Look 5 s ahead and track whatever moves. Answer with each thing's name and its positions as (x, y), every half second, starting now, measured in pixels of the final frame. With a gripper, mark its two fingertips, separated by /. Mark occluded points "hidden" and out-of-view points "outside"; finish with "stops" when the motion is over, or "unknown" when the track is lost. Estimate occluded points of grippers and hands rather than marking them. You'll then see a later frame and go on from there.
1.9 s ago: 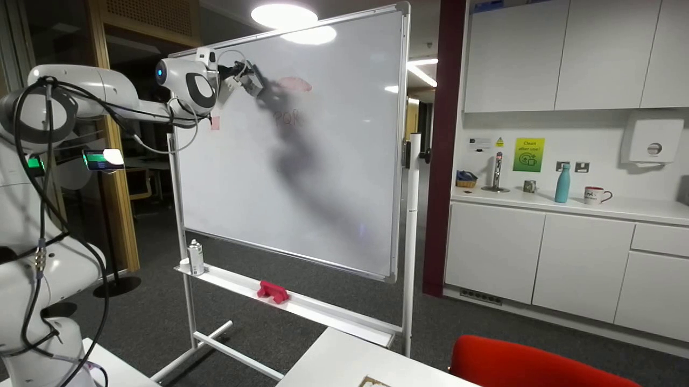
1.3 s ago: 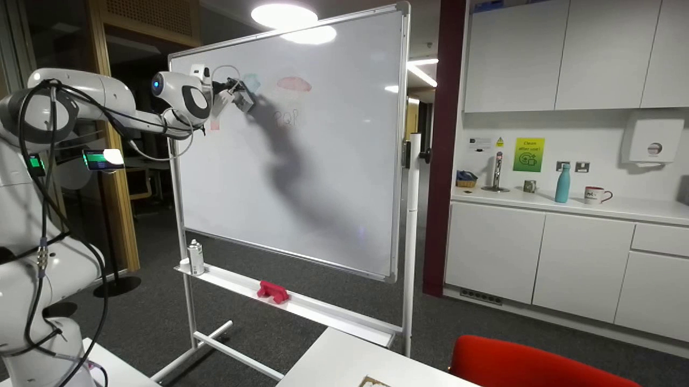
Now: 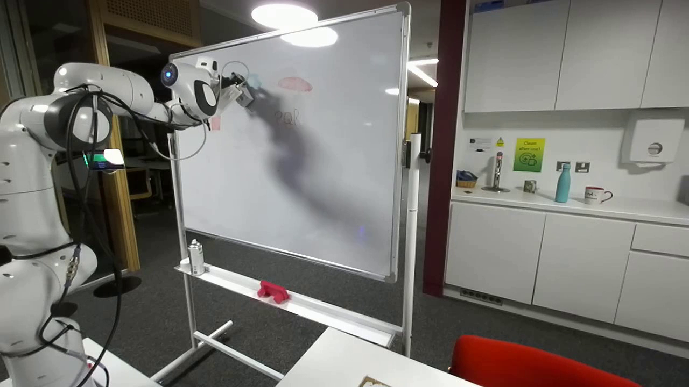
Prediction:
grey whiteboard eraser: (242, 95) (246, 90) (249, 85) (250, 88) (248, 93) (247, 98) (247, 102) (249, 96) (258, 90) (255, 92) (243, 101)
gripper: (245, 85)/(236, 94) (249, 69)/(241, 78) (252, 70)/(244, 79) (251, 78)/(243, 88) (250, 83)/(242, 93) (248, 91)/(241, 100) (247, 93)/(240, 103) (249, 87)/(241, 97) (262, 76)/(253, 85) (262, 79)/(253, 88) (242, 94)/(234, 104)

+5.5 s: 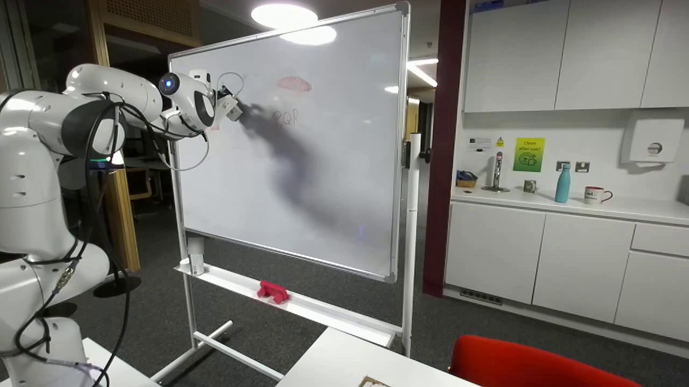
grey whiteboard eraser: (231, 110) (235, 101) (242, 94) (244, 92) (245, 92) (247, 91) (251, 88) stops
gripper: (232, 100)/(224, 110) (235, 85)/(228, 95) (243, 84)/(235, 94) (244, 81)/(238, 93) (245, 84)/(239, 95) (244, 81)/(238, 92) (247, 78)/(242, 90) (257, 74)/(252, 86) (253, 76)/(248, 88) stops

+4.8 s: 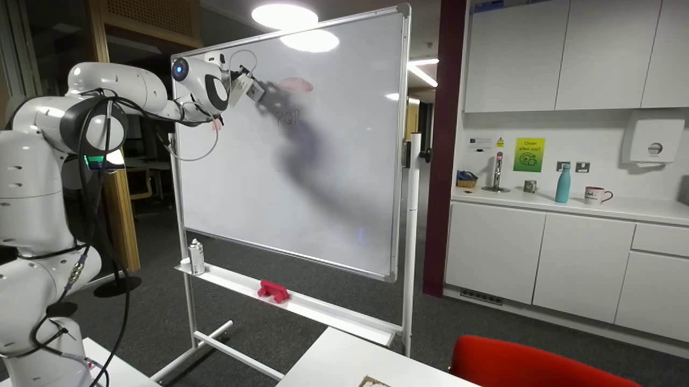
grey whiteboard eraser: (253, 90) (255, 86) (254, 78) (254, 77) (250, 81) (244, 87) (240, 91) stops
gripper: (254, 80)/(247, 91) (256, 76)/(249, 86) (254, 67)/(247, 77) (253, 65)/(247, 76) (249, 71)/(244, 83) (241, 80)/(236, 92) (235, 83)/(231, 95) (234, 83)/(229, 95) (235, 87)/(230, 98) (239, 84)/(233, 95) (244, 84)/(238, 94)

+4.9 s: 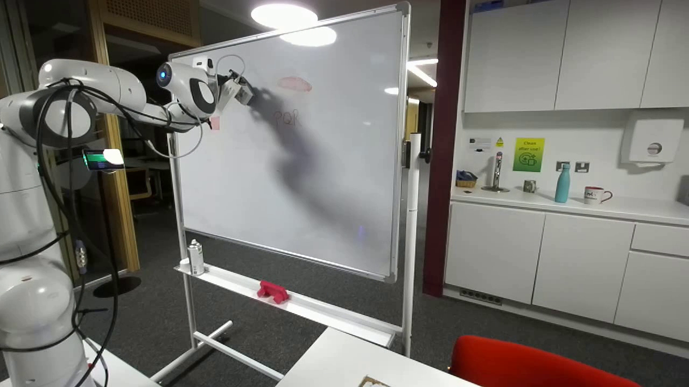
grey whiteboard eraser: (242, 94) (241, 94) (238, 97) (234, 100) (231, 102) (227, 104) (222, 104) (221, 96) (224, 92) (225, 98) (224, 106)
gripper: (245, 84)/(238, 94) (244, 85)/(238, 95) (243, 87)/(237, 97) (237, 92)/(231, 102) (233, 94)/(228, 105) (229, 95)/(224, 106) (221, 102)/(217, 113) (219, 90)/(216, 101) (225, 84)/(221, 95) (225, 89)/(221, 100) (222, 101)/(219, 113)

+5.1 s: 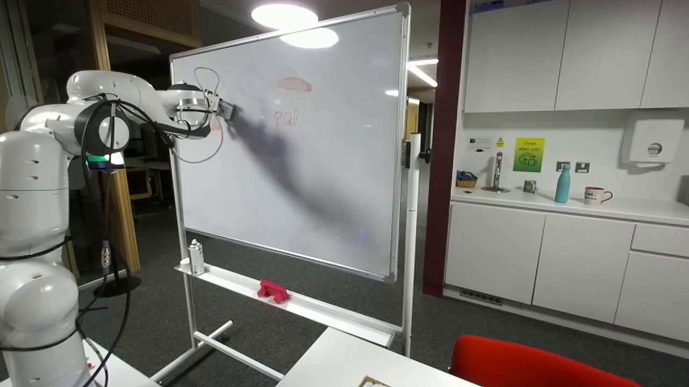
grey whiteboard eraser: (223, 109) (222, 107) (227, 95) (228, 94) (228, 93) (228, 94) (227, 95) (226, 96) (229, 93) stops
gripper: (222, 102)/(219, 114) (221, 100)/(218, 111) (226, 86)/(222, 98) (231, 79)/(227, 90) (229, 82)/(225, 93) (224, 97)/(220, 108) (223, 98)/(219, 109) (226, 85)/(222, 96) (230, 80)/(224, 91) stops

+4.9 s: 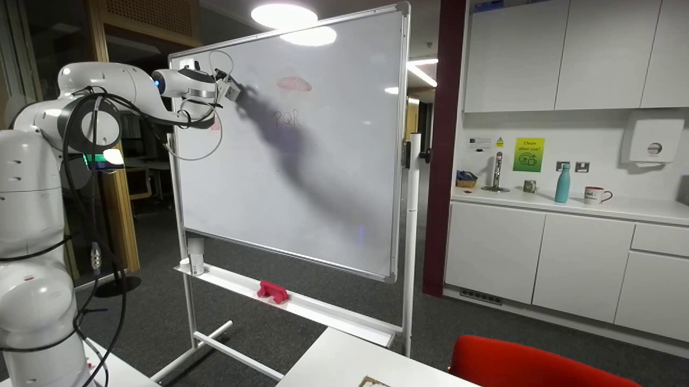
grey whiteboard eraser: (230, 90) (230, 90) (230, 90) (235, 163) (240, 236) (244, 295) hidden hidden hidden hidden hidden
gripper: (230, 81)/(224, 92) (230, 81)/(224, 92) (230, 81)/(224, 92) (230, 81)/(224, 92) (230, 80)/(222, 96) (229, 78)/(220, 95) (223, 78)/(215, 95) (211, 83)/(201, 100) (214, 109)/(201, 123) (215, 126)/(200, 136) (214, 125)/(199, 135)

